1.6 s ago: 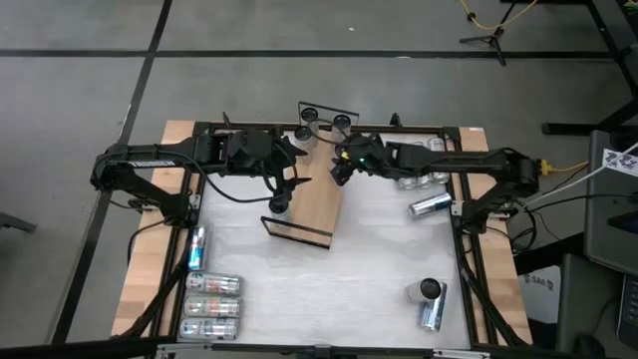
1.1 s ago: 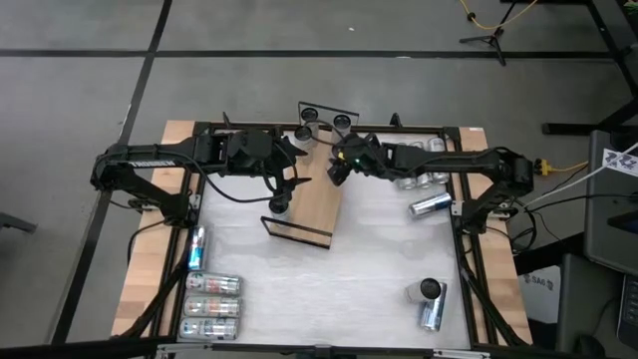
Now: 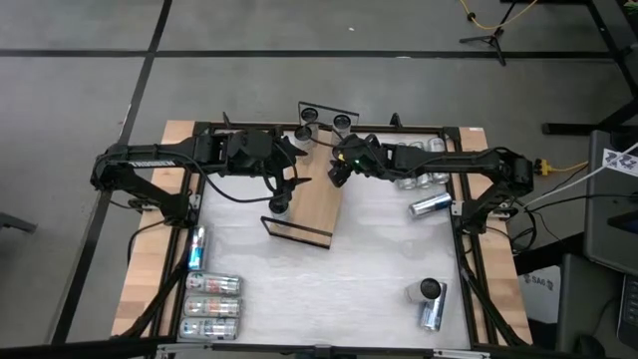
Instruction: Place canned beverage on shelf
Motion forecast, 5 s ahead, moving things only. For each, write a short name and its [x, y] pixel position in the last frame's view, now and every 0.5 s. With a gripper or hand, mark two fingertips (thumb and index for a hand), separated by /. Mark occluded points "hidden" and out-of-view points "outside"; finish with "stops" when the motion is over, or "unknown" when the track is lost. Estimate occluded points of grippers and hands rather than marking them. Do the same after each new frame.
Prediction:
robot's left gripper: [307, 154]/[311, 178] [307, 154]/[311, 178] [308, 154]/[311, 178] [307, 154]/[311, 178] [307, 151]/[311, 174] [294, 115]/[303, 135] [284, 99]/[294, 114] [288, 103]/[298, 119] stops
robot's right gripper: [333, 160]/[345, 150] [333, 160]/[345, 150] [331, 161]/[346, 148] [330, 161]/[347, 148] [337, 152]/[354, 136] [363, 132]/[382, 120] [361, 135]/[379, 124] [348, 141]/[365, 129] [346, 138]/[363, 127] [351, 138]/[368, 127] [363, 147]/[374, 128]

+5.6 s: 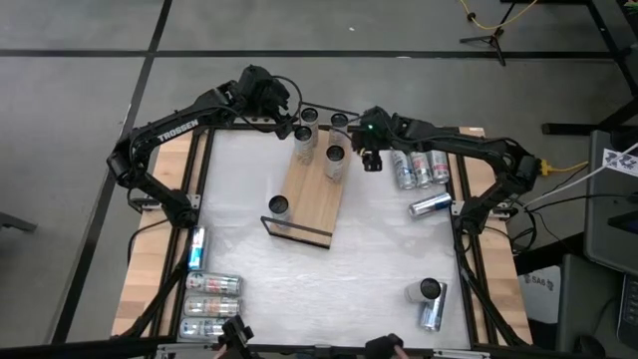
hand on the right: [390, 357]/[396, 347] [382, 357]/[387, 345] [379, 357]/[383, 343] [372, 354]/[375, 339] [373, 353]/[377, 337] [380, 354]/[386, 339] outside outside outside outside outside
robot's right gripper: [359, 153]/[359, 131] [351, 150]/[351, 128] [347, 149]/[347, 126] [341, 149]/[341, 128] [342, 141]/[343, 119] [358, 153]/[357, 131] [359, 176]/[360, 154] [358, 201]/[355, 179] [346, 201]/[342, 179] [337, 186]/[335, 164] [342, 189]/[340, 168]

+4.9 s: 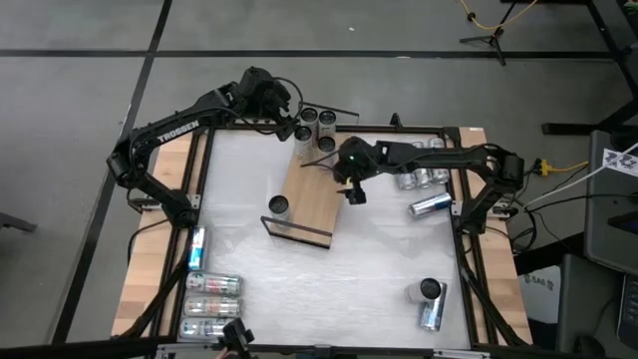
robot's left gripper: [289, 105]/[299, 121] [309, 121]/[313, 141] [314, 136]/[319, 157] [316, 136]/[322, 156] [314, 133]/[321, 153] [309, 127]/[317, 146] [307, 124]/[315, 143] [307, 125]/[314, 144] [305, 126]/[313, 145] [303, 124]/[312, 143] [286, 135]/[296, 155]
robot's right gripper: [338, 192]/[335, 170] [349, 179]/[349, 156] [342, 165]/[344, 142] [337, 164]/[339, 140] [335, 165]/[337, 142] [334, 168]/[335, 145] [334, 168]/[335, 146] [334, 168]/[335, 145] [333, 165]/[335, 142] [343, 166]/[343, 142] [356, 188]/[352, 163]

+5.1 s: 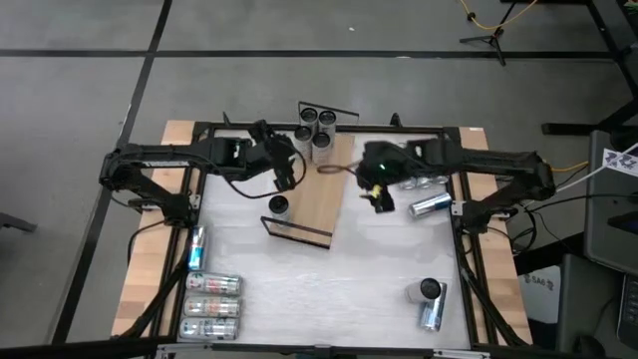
silver can with dark lid: [423, 291] [423, 291] [423, 291] [423, 291] [423, 291] [421, 288] [413, 274] [395, 247] [364, 194] [359, 147] [351, 135]
robot's left gripper: [285, 139]/[295, 159] [294, 152]/[303, 173] [296, 159]/[306, 180] [296, 163]/[306, 184] [296, 163]/[307, 184] [296, 163]/[307, 184] [296, 163]/[307, 184] [296, 163]/[307, 184] [298, 164]/[306, 186] [297, 151]/[305, 172] [297, 147]/[305, 168]
robot's right gripper: [361, 197]/[358, 172] [393, 260]/[383, 234] [414, 294]/[408, 266] [430, 303]/[430, 274] [430, 301]/[430, 274] [426, 296]/[427, 272] [414, 282]/[415, 265] [388, 251]/[389, 234] [367, 198]/[369, 182] [363, 146]/[369, 131] [352, 135]/[356, 121]

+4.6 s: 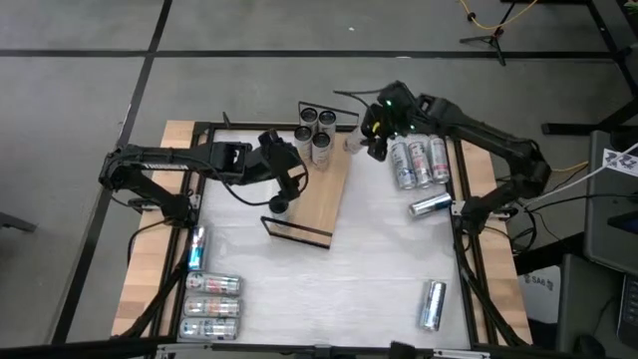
hand on the right: outside [390, 349]/[396, 341] [390, 348]/[395, 339] [390, 346]/[395, 337] [386, 344]/[392, 335] [386, 343]/[392, 334] [385, 342]/[390, 333] [385, 339]/[390, 330] [385, 337]/[392, 326] [386, 334]/[395, 322] [385, 337]/[394, 320]
robot's right gripper: [361, 142]/[366, 128] [351, 137]/[354, 122] [352, 137]/[355, 123] [352, 137]/[355, 123] [350, 140]/[353, 127] [350, 139]/[353, 126] [350, 138]/[353, 125] stops

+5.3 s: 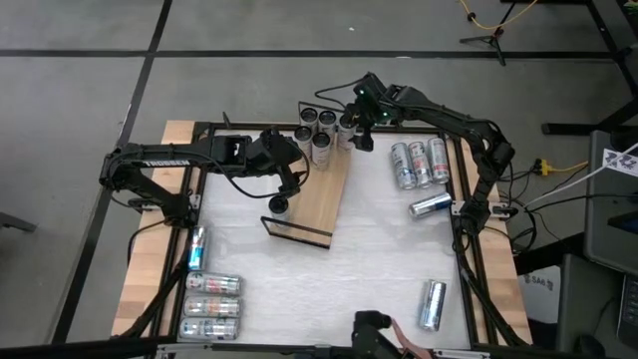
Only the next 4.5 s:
hand on the right: [384, 336]/[392, 319] [380, 333]/[386, 317] [378, 332]/[381, 325] [375, 332]/[377, 324] [378, 332]/[380, 324] [384, 333]/[389, 324] [403, 342]/[411, 334] [426, 356]/[436, 350] outside outside
robot's right gripper: [349, 141]/[351, 119] [346, 141]/[346, 119] [346, 142]/[346, 120] [346, 142]/[345, 120] [346, 144]/[342, 122] [347, 140]/[344, 118] [365, 131]/[363, 107] [386, 141]/[387, 117] [403, 146]/[413, 125] [411, 165]/[428, 150]

